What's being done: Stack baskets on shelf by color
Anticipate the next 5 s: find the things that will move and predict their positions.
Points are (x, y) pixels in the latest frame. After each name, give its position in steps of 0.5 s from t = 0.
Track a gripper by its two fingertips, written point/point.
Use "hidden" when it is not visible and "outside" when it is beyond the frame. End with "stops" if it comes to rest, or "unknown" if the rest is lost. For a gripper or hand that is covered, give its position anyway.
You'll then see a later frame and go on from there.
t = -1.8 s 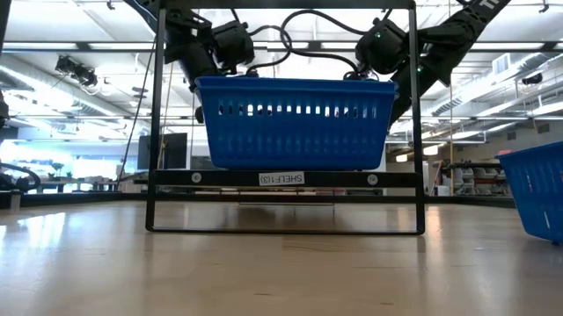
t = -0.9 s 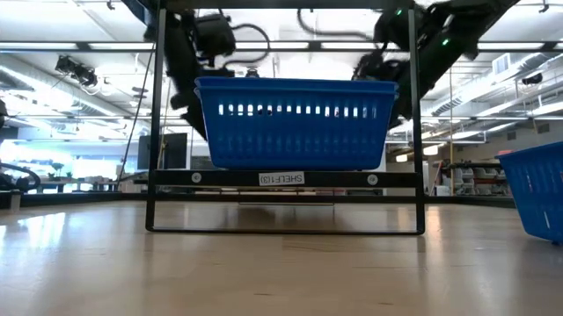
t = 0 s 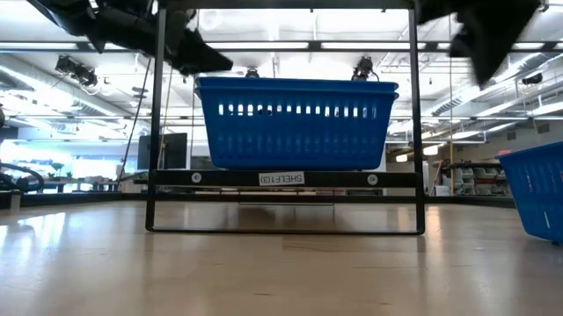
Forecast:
robot's left gripper: (231, 68)/(232, 65) (234, 44)/(235, 41) (236, 34)/(237, 32) (236, 34)/(237, 31) (238, 28)/(237, 21) (236, 15)/(233, 7) (234, 20)/(233, 11) (232, 28)/(230, 18) stops
robot's right gripper: (484, 86)/(479, 92) outside outside outside outside outside outside outside (517, 187)/(517, 178) (497, 116)/(500, 117) (556, 155)/(555, 155)

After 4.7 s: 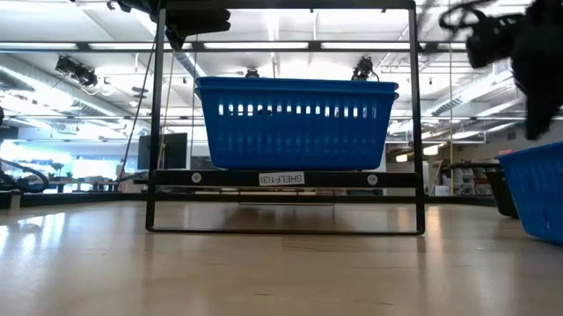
small black basket: (538, 194) (538, 194) (538, 194) (538, 192) (510, 126) (406, 47) (332, 63) (306, 75) (303, 81) (298, 101) (294, 118)
robot's right gripper: (529, 138)/(530, 138) outside outside outside (532, 126)/(532, 126) (415, 36)/(415, 36) (342, 66)/(342, 67) (314, 79)/(314, 79) (310, 83)/(310, 83) (311, 103)/(311, 103) (309, 102)/(309, 104)

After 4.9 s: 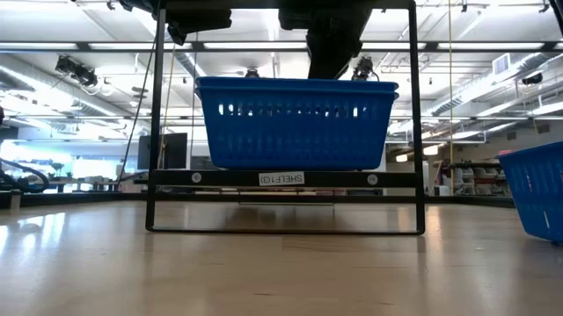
blue plastic basket: (552, 192) (552, 192) (552, 192) (552, 192) (552, 192) (552, 192) (552, 192) (552, 192) (552, 192) (552, 192) (554, 155)
robot's right gripper: (309, 102)/(309, 104) (309, 102)/(309, 104) (309, 102)/(309, 102) (309, 102)/(309, 102) (312, 99)/(311, 100) (366, 92)/(366, 94) (480, 18)/(477, 22) outside outside outside outside

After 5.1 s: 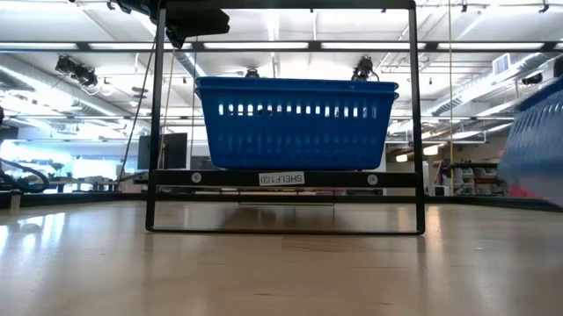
blue plastic basket: (554, 147) (551, 181) (532, 194) (512, 194) (511, 194) (510, 195) (508, 195) (516, 194) (529, 188) (519, 138) (456, 63)
robot's right gripper: outside outside outside outside outside outside outside outside outside outside (507, 46)/(505, 48)

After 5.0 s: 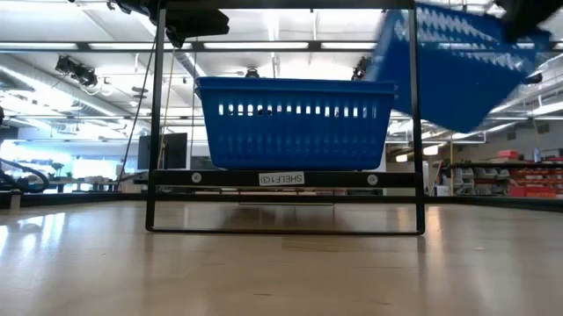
blue plastic basket: (456, 63) (374, 13) (354, 35) (335, 57) (315, 79) (307, 82) (300, 85) (292, 89) (290, 100) (291, 103) (291, 112)
robot's right gripper: (507, 46)/(505, 48) outside (377, 5)/(376, 8) (379, 9)/(375, 15) (377, 8)/(370, 22) (400, 55)/(394, 62) (383, 91)/(378, 95) (370, 80)/(365, 86) (386, 70)/(381, 76) (362, 60)/(358, 68) (372, 70)/(367, 77)

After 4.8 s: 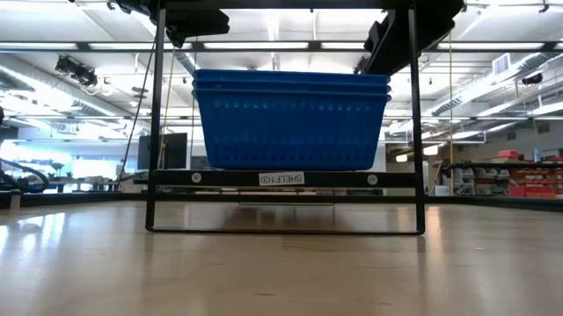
robot's left gripper: (229, 30)/(228, 22) (226, 26)/(224, 17) outside outside outside outside outside outside outside outside outside
robot's right gripper: (368, 82)/(363, 88) (357, 70)/(355, 72) (399, 122)/(397, 120) (427, 136)/(423, 133) (444, 142)/(440, 139) (450, 141)/(446, 138) (452, 141)/(448, 138) stops

